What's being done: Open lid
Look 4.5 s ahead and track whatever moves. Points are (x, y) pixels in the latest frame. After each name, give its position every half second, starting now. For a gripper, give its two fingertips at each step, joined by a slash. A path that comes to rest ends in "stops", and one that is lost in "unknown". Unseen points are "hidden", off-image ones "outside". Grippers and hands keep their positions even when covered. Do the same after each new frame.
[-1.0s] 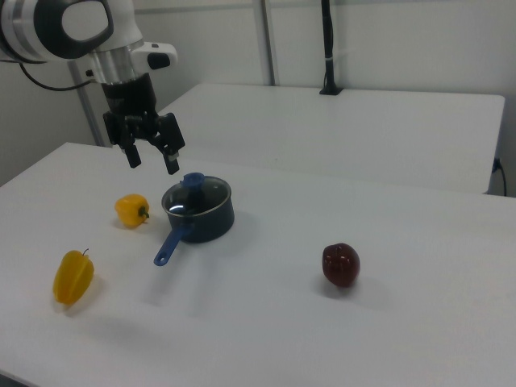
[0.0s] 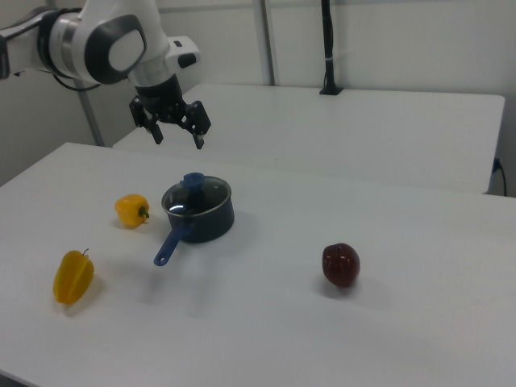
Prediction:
glass lid with blue knob: (196, 194) (196, 194) (196, 194) (195, 195) (205, 202) (223, 215) (234, 234) (239, 259) (239, 264) (239, 265)
gripper: (199, 148)/(162, 144) (208, 173)/(173, 172) (210, 184)/(178, 182) (203, 185)/(178, 183) (201, 183)/(180, 181) (213, 174)/(191, 170) (256, 242)/(235, 235) (248, 252)/(226, 247) (252, 254)/(219, 246) (236, 202)/(199, 196)

